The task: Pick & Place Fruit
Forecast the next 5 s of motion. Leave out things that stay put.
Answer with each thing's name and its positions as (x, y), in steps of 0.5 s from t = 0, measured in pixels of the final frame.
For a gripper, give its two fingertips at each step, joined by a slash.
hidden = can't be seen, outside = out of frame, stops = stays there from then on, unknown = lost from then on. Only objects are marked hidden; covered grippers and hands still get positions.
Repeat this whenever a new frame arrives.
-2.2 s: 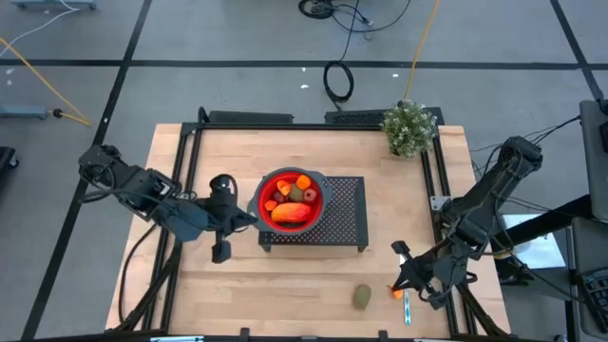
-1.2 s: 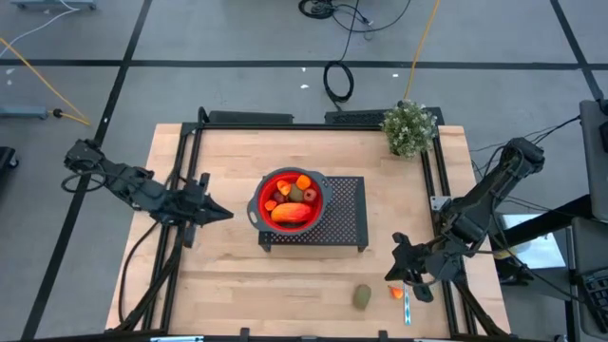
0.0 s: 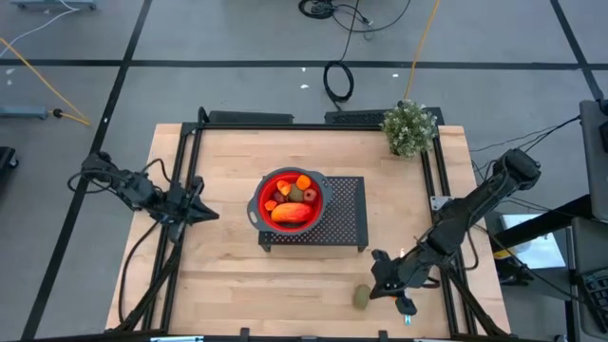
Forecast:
robot's left gripper: (220, 217)/(219, 217) (224, 221)/(224, 222) (225, 227)/(225, 227) (227, 221)/(227, 221) (228, 218)/(228, 219) (228, 219)/(228, 220) (228, 219)/(228, 220) (226, 224)/(225, 225) (220, 226)/(219, 227) (226, 236)/(225, 238) (226, 236)/(225, 238)
robot's right gripper: (371, 299)/(371, 299) (371, 301)/(371, 301) (367, 298)/(364, 292) (369, 301)/(363, 287) stops

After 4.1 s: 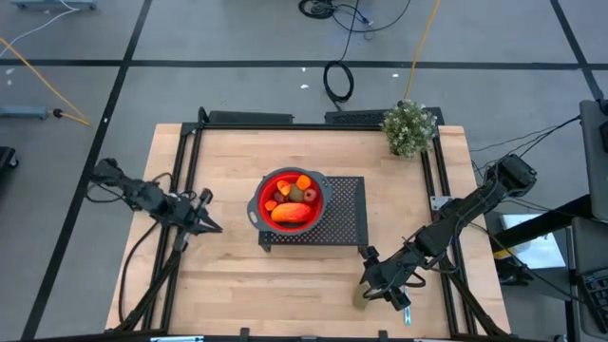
brownish green kiwi: (362, 296) (362, 296) (362, 296) (362, 296) (361, 299) (360, 301) (349, 299) (326, 288) (311, 267) (319, 247) (323, 246)
robot's right gripper: (370, 300)/(361, 285) (369, 301)/(359, 286) (370, 299)/(360, 285) (366, 305)/(355, 293) (366, 307)/(355, 295) (366, 306)/(356, 296) (352, 317)/(341, 304) (319, 297)/(314, 280) (307, 276)/(305, 256) (322, 249)/(316, 232) (323, 238)/(310, 236)

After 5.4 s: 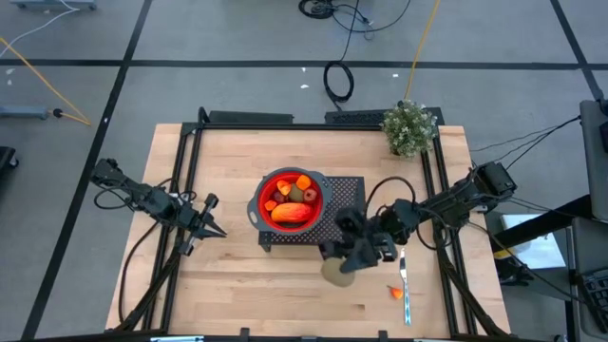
brownish green kiwi: (337, 271) (331, 262) (325, 253) (316, 237) (296, 208) (294, 196) (285, 197) (285, 202) (289, 203) (296, 207) (299, 212)
robot's right gripper: (341, 268)/(324, 270) (350, 278)/(333, 280) (328, 253)/(313, 243) (317, 243)/(311, 222) (291, 215)/(293, 198) (288, 201)/(290, 185) (280, 202)/(281, 187) (279, 209)/(280, 195) (284, 212)/(284, 197) (292, 215)/(292, 201) (294, 219)/(293, 204)

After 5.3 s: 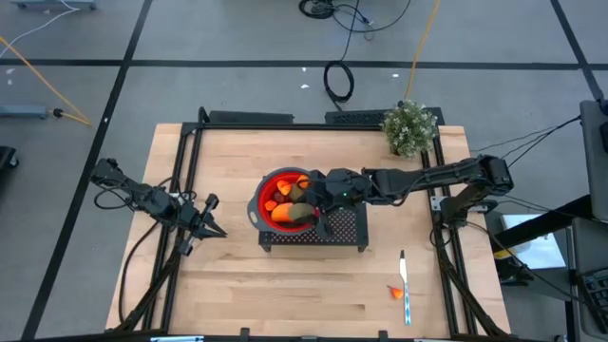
robot's right gripper: (296, 220)/(295, 204) (295, 221)/(294, 202) (306, 221)/(306, 201) (343, 255)/(341, 238) (382, 287)/(383, 271) (400, 293)/(406, 278) (401, 296)/(407, 282) (396, 300)/(401, 288) stops

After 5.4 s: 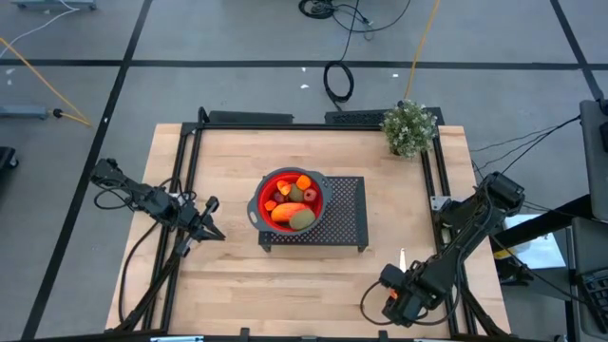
small orange pear: (396, 293) (396, 293) (396, 293) (396, 293) (395, 293) (394, 293) (393, 293) hidden (364, 304) (358, 291) (354, 277)
robot's right gripper: (395, 302)/(404, 289) (395, 304)/(403, 290) (395, 304)/(403, 290) (400, 302)/(408, 288) (394, 304)/(402, 291) (393, 303)/(399, 293) (394, 301)/(398, 295) (383, 313)/(384, 306) (357, 309)/(355, 303) (358, 300)/(354, 292) (351, 282)/(349, 272)

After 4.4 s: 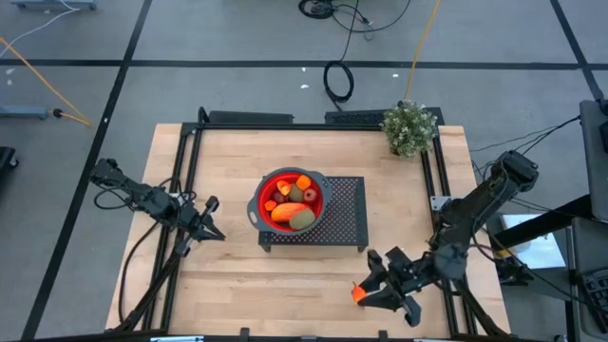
small orange pear: (359, 294) (355, 282) (348, 263) (340, 246) (337, 237) (335, 234) (334, 230) (333, 226) (333, 225) (332, 227) (331, 230)
robot's left gripper: (225, 239)/(224, 241) (221, 240)/(220, 242) (219, 240)/(219, 241) (215, 244)/(214, 245) (218, 240)/(217, 242) (218, 239)/(218, 241) (224, 215)/(223, 217) (226, 209)/(226, 210) (246, 214)/(246, 215) (271, 215)/(271, 216) (295, 213)/(294, 214)
robot's right gripper: (358, 301)/(354, 294) (353, 288)/(350, 279) (345, 268)/(345, 258) (335, 247)/(337, 238) (332, 238)/(334, 229) (332, 238)/(334, 228) (331, 235)/(333, 226) stops

